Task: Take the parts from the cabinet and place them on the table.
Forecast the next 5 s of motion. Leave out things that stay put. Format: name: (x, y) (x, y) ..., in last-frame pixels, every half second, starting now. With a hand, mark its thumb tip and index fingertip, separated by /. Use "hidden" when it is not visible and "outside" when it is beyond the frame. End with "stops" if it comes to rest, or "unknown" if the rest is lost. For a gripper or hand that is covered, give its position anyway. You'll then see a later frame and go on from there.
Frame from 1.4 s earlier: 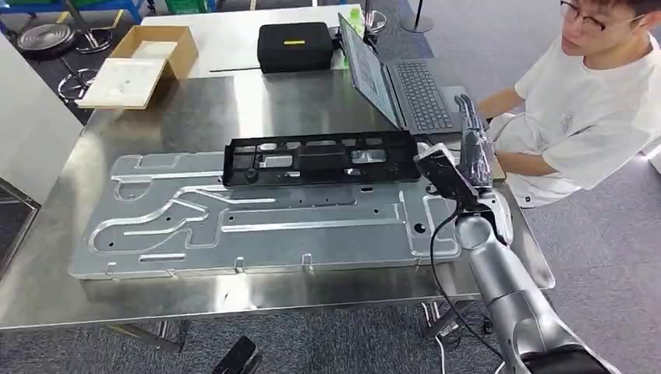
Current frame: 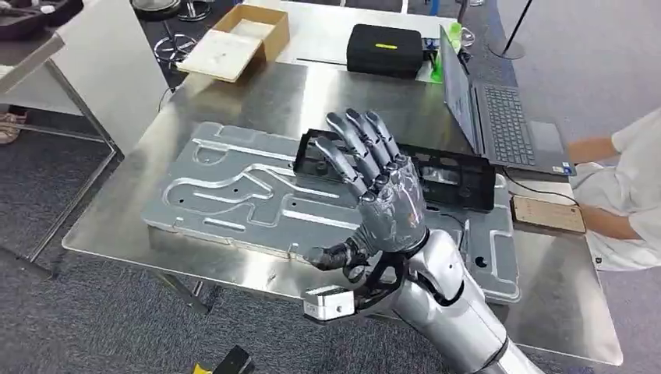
five-fingered robot hand: (308, 256)/(318, 141) (300, 261)/(308, 144) (292, 266)/(297, 148) (289, 267)/(294, 150) (287, 268)/(292, 152) (286, 272)/(290, 154) (284, 275)/(288, 157) (282, 276)/(286, 156) (283, 282)/(290, 162) (285, 284)/(293, 165) (287, 282)/(295, 164)

